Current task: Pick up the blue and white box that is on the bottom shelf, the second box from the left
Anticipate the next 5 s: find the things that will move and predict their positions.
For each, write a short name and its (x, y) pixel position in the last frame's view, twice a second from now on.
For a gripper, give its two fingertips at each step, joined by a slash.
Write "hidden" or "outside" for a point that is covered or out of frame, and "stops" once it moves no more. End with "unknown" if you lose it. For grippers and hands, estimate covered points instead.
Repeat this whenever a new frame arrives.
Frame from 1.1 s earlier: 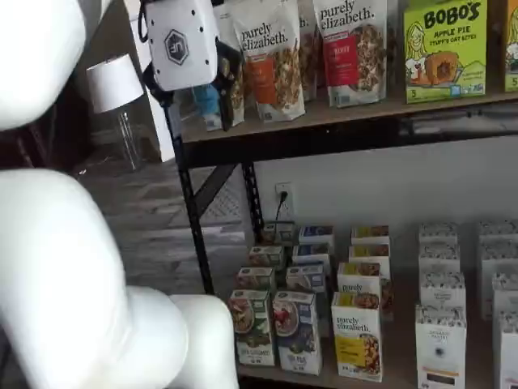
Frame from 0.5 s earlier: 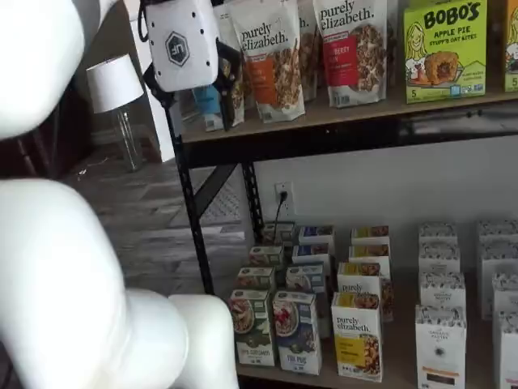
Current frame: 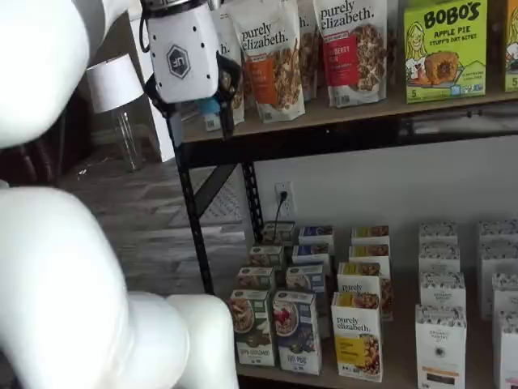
gripper: (179, 138)/(225, 133) (185, 153)/(230, 148) (191, 168)/(235, 164) (197, 185)/(240, 182) (205, 208)/(246, 206) (211, 233)/(250, 232) (218, 252)/(256, 252) (197, 221)/(233, 222) (185, 199)/(221, 199) (185, 177)/(223, 175) (195, 185)/(233, 184)

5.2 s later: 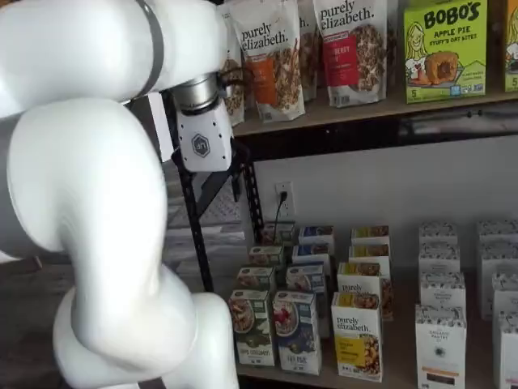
gripper: (200, 194)/(237, 194) (207, 213)/(243, 212) (213, 231)/(248, 230) (219, 245)/(253, 245) (225, 257)/(259, 257) (231, 266)/(264, 266) (236, 273)/(268, 273) (239, 283)/(270, 283) (244, 285)/(275, 285) (250, 289)/(280, 289) (254, 293)/(284, 292)

